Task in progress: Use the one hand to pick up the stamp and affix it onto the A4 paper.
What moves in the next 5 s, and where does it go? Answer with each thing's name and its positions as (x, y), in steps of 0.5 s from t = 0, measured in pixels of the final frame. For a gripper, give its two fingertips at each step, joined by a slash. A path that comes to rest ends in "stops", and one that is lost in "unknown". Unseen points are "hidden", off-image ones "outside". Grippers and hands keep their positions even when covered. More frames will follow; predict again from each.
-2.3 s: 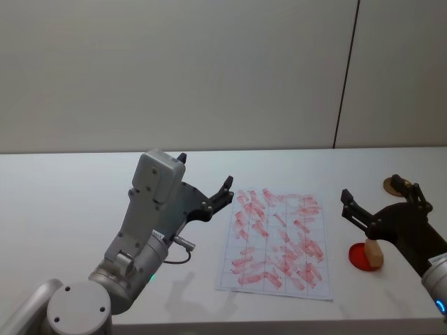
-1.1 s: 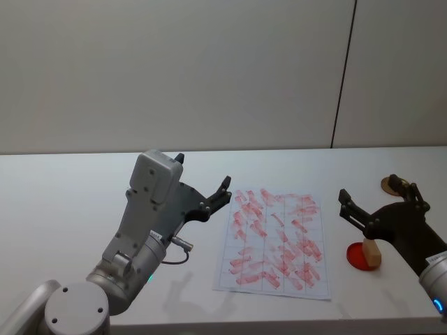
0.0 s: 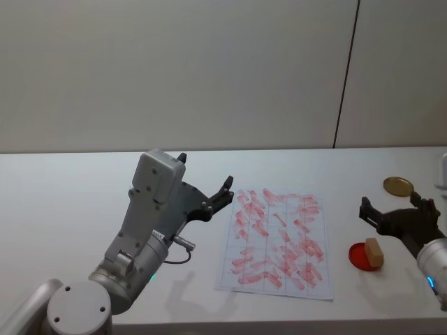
wooden stamp: (374, 253) (374, 253) (374, 253) (374, 253) (374, 253) (372, 252) (370, 245) (369, 243) (368, 247) (367, 250) (366, 252)
robot's right gripper: (362, 203)/(407, 197) (363, 217)/(407, 214) (356, 234)/(398, 232) (351, 245)/(390, 242) (356, 245)/(378, 244) (363, 246)/(372, 245) (361, 237)/(370, 236) (360, 237)/(369, 236) (358, 242)/(367, 241) (355, 246)/(364, 245) (355, 251)/(364, 251)

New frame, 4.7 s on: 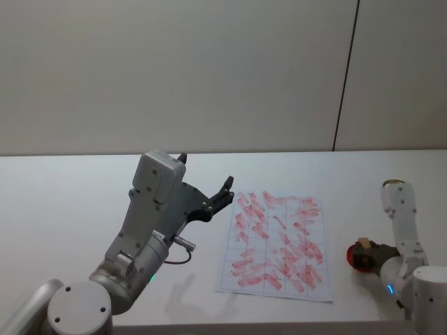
wooden stamp: (366, 251) (367, 253) (368, 246) (363, 217) (340, 203) (309, 221) (292, 233) (283, 239) (281, 242) stops
robot's right gripper: (355, 248)/(364, 248) (356, 253)/(365, 252) (358, 248)/(367, 248) (355, 205)/(364, 204) (329, 197)/(338, 195) (300, 219)/(309, 217) (283, 233)/(291, 230) (272, 235)/(281, 233) (271, 240)/(279, 237) (270, 244)/(278, 241) (271, 248)/(279, 245)

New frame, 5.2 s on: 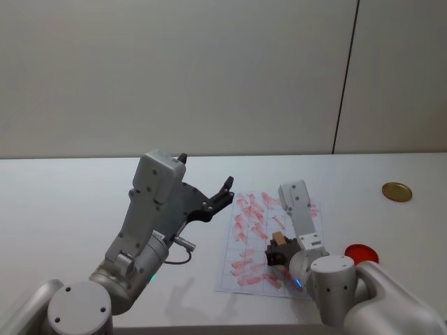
wooden stamp: (280, 245) (281, 242) (286, 224) (304, 191) (341, 194) (364, 215) (367, 232) (367, 248) stops
robot's right gripper: (271, 249)/(279, 247) (271, 249)/(279, 246) (274, 221)/(282, 219) (294, 189)/(303, 187) (333, 190)/(342, 189) (354, 214)/(363, 212) (357, 237)/(366, 236) (353, 243)/(368, 241) (343, 229)/(375, 225) (347, 201)/(390, 197) (362, 188)/(407, 182)

